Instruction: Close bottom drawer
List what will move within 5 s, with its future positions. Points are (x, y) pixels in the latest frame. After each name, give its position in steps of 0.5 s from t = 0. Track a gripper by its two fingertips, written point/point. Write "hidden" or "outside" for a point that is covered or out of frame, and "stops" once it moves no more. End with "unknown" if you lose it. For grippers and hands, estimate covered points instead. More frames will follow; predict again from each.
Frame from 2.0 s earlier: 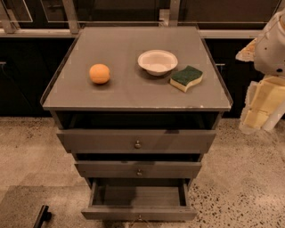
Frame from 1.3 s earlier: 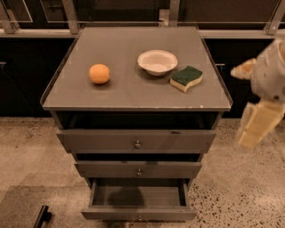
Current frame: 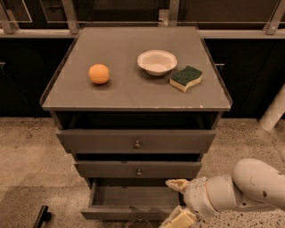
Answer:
robot gripper with yellow fingers: (166, 183)/(159, 226) (162, 197)/(159, 213) (161, 203)/(161, 209) (163, 206)/(163, 210) (164, 208)/(165, 212) (162, 212)/(162, 216) (159, 216)/(160, 220) (162, 217)/(163, 221) (166, 217)/(167, 221) (167, 216)/(168, 220) (167, 215)/(168, 219)

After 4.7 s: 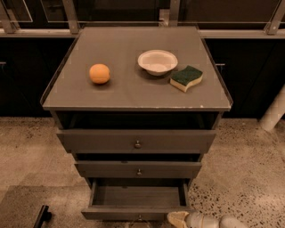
gray drawer with metal knob: (139, 197) (139, 197) (139, 197) (139, 196) (139, 193) (139, 190) (139, 188) (140, 185) (140, 180) stops
robot gripper with yellow fingers: (168, 215)/(169, 219) (167, 215)/(168, 218) (166, 214)/(167, 218) (166, 213)/(167, 217) (166, 210)/(167, 213) (165, 207)/(166, 210) (165, 205)/(166, 209) (165, 201)/(166, 205) (166, 192)/(167, 195) (166, 188)/(167, 191) (167, 184)/(167, 188)

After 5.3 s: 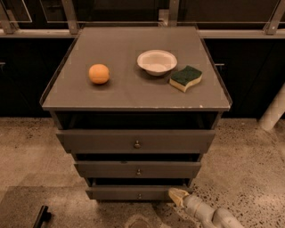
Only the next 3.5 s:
robot gripper with yellow fingers: (169, 190)/(170, 193) (169, 195)/(169, 199) (167, 195)/(168, 199) (166, 192)/(166, 196) (166, 189)/(166, 192) (167, 190)/(168, 193) (170, 193)/(170, 196) (174, 196)/(174, 199)

